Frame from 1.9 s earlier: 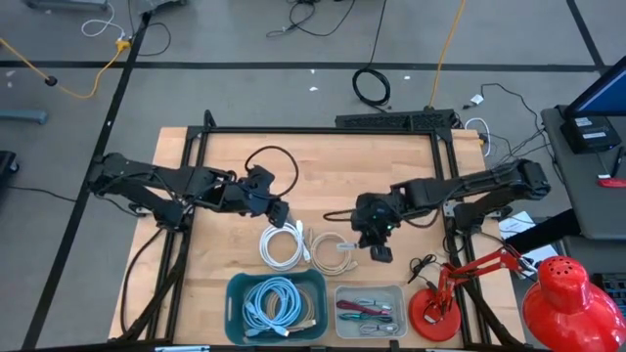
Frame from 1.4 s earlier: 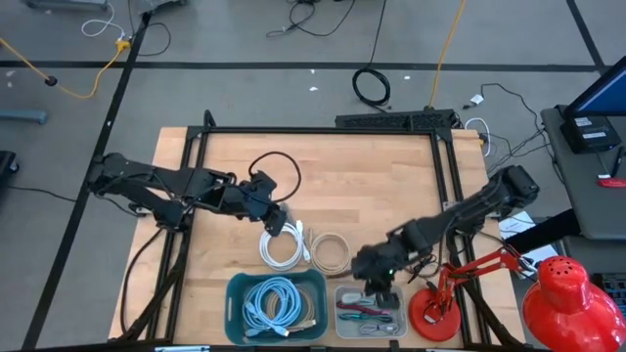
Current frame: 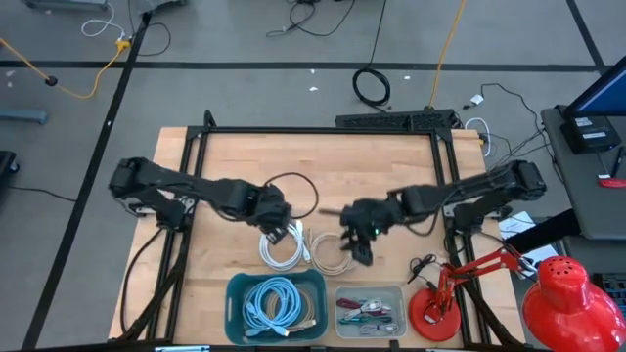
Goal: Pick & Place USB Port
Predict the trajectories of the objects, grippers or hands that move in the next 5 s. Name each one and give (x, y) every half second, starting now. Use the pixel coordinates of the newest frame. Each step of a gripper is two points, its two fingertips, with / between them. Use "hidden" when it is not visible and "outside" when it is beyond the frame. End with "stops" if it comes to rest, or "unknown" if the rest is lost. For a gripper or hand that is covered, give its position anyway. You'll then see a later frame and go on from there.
white coiled cable: (283, 245) (281, 245) (279, 242) (273, 250) (254, 277) (255, 300) (261, 304) (268, 304) stops
robot's left gripper: (263, 212)/(270, 219) (262, 226)/(268, 232) (260, 231)/(265, 236) (261, 216)/(263, 218) (248, 260)/(249, 261) (249, 288)/(251, 289) (247, 282)/(254, 290) (263, 238)/(268, 242) (264, 231)/(269, 236) (264, 230)/(268, 235) (272, 211)/(277, 216)
robot's right gripper: (341, 250)/(342, 241) (337, 215)/(339, 206) (336, 209)/(338, 200) (336, 210)/(338, 201) (336, 209)/(338, 200) (334, 205)/(336, 196) (334, 206)/(336, 196) (338, 224)/(339, 215) (339, 239)/(339, 230) (337, 241)/(337, 231) (331, 225)/(332, 215)

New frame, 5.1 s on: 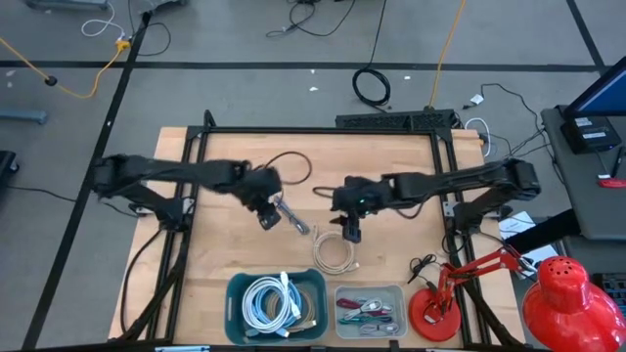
gray bundled USB cable: (291, 215) (291, 215) (291, 215) (291, 215) (293, 215) (294, 217) (300, 221) (306, 207) (303, 187) (310, 193) (312, 191)
robot's left gripper: (271, 209)/(275, 215) (285, 204)/(285, 211) (283, 217)/(282, 224) (293, 205)/(292, 213) (296, 207)/(293, 214) (293, 215)/(292, 221) (297, 222)/(297, 222) (311, 197)/(311, 197) (304, 190)/(305, 190) (312, 192)/(312, 193) (314, 188)/(314, 189)
robot's right gripper: (331, 221)/(332, 211) (333, 214)/(335, 204) (339, 218)/(342, 209) (337, 219)/(340, 210) (338, 219)/(341, 210) (338, 219)/(341, 210) (354, 205)/(359, 198) (326, 206)/(329, 199) (311, 188)/(310, 181) stops

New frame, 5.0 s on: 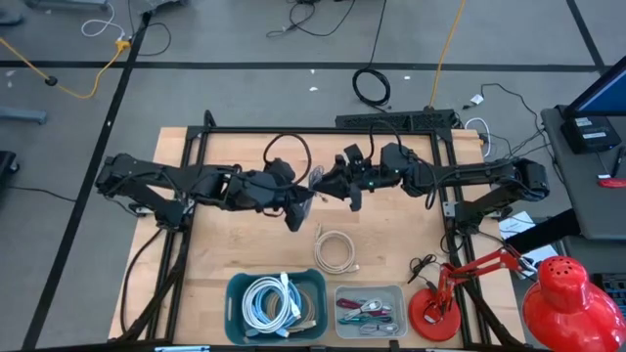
gray bundled USB cable: (312, 191) (332, 233) (354, 274) (372, 310) (369, 314) stops
beige coiled cable: (335, 251) (335, 251) (335, 251) (335, 251) (335, 251) (335, 251) (335, 251) (335, 251) (335, 251) (335, 251) (329, 223)
robot's left gripper: (314, 188)/(314, 189) (293, 213)/(294, 220) (264, 190)/(265, 196) (265, 216)/(266, 222) (261, 222)/(261, 229) (259, 227)/(259, 234) (260, 229)/(261, 235) (264, 214)/(267, 219) (271, 224)/(274, 229) (267, 236)/(270, 241) (236, 207)/(241, 210)
robot's right gripper: (311, 187)/(310, 184) (325, 221)/(325, 221) (368, 277)/(368, 276) (367, 305)/(367, 305) (366, 319)/(364, 309) (381, 310)/(380, 300) (372, 295)/(373, 287) (346, 230)/(350, 224) (346, 241)/(352, 232) (345, 243)/(347, 239) (335, 203)/(335, 202)

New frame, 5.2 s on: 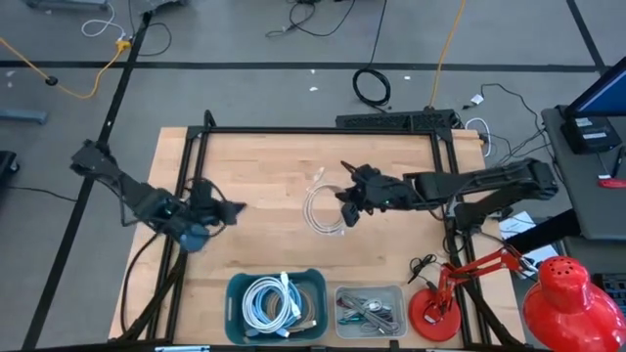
beige coiled cable: (326, 208) (325, 208) (325, 207) (324, 208) (321, 209) (319, 207) (316, 205) (304, 221) (290, 253) (286, 285) (289, 303)
robot's left gripper: (242, 206)/(246, 206) (281, 211)/(280, 211) (304, 211)/(304, 212) (305, 205)/(306, 205) (306, 203)/(307, 203) (305, 203)/(307, 203) (306, 203)/(306, 203) (296, 213)/(296, 213) (277, 254)/(277, 255) (273, 281)/(274, 282) (283, 296)/(284, 296)
robot's right gripper: (337, 194)/(337, 194) (337, 193)/(337, 192) (337, 192)/(337, 192) (336, 192)/(337, 192) (332, 195)/(332, 194) (329, 193)/(329, 193) (327, 192)/(327, 192) (316, 219)/(318, 210) (320, 243)/(316, 229) (330, 273)/(324, 258) (330, 274)/(325, 259)

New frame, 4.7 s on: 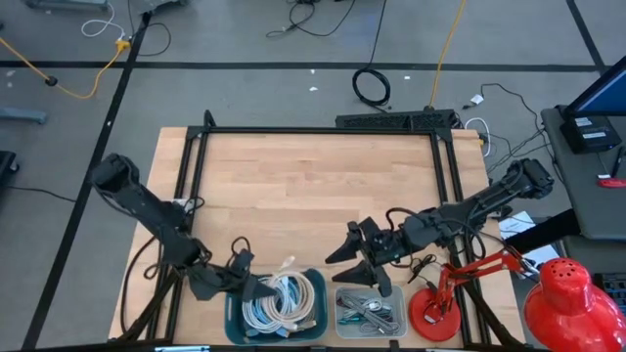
beige coiled cable: (288, 297) (291, 308) (294, 312) (299, 310) (301, 309) stops
robot's left gripper: (276, 292)/(277, 292) (286, 299)/(286, 300) (279, 309)/(282, 311) (276, 310)/(279, 312) (277, 281)/(278, 282) (279, 264)/(283, 266) (290, 270)/(295, 272) (305, 280)/(309, 283) (301, 278)/(301, 278) (302, 265)/(302, 265) (309, 267)/(309, 267)
robot's right gripper: (332, 277)/(326, 262) (330, 274)/(325, 259) (330, 274)/(326, 260) (330, 274)/(326, 260) (328, 269)/(326, 256) stops

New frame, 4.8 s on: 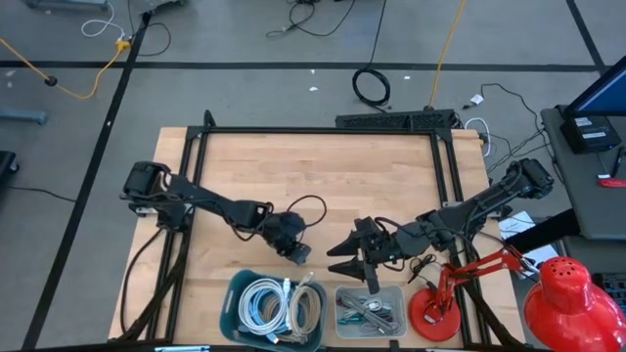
white coiled cable: (265, 307) (265, 307) (260, 308) (255, 308) (253, 308) (250, 307) (246, 307) (247, 313) (246, 309) (241, 297) (240, 293)
beige coiled cable: (304, 311) (304, 313) (299, 317) (294, 320) (293, 317) (292, 312) (290, 310) (291, 314) (291, 306) (286, 288) (285, 282)
teal plastic bin: (273, 312) (273, 312) (270, 313) (267, 314) (267, 314) (266, 312) (265, 310) (266, 312) (266, 306) (262, 291) (261, 286)
robot's left gripper: (304, 262)/(304, 262) (313, 276)/(313, 276) (309, 289)/(309, 289) (306, 294)/(306, 294) (294, 285)/(294, 285) (283, 310)/(283, 310) (269, 302)/(269, 302) (273, 312)/(273, 312) (275, 305)/(275, 305) (266, 293)/(266, 293) (294, 292)/(294, 292)
robot's right gripper: (328, 268)/(328, 255) (328, 268)/(328, 255) (328, 268)/(328, 255) (328, 268)/(328, 255) (328, 267)/(328, 255) (327, 264)/(327, 252) (323, 254)/(324, 243) (324, 255)/(325, 244) stops

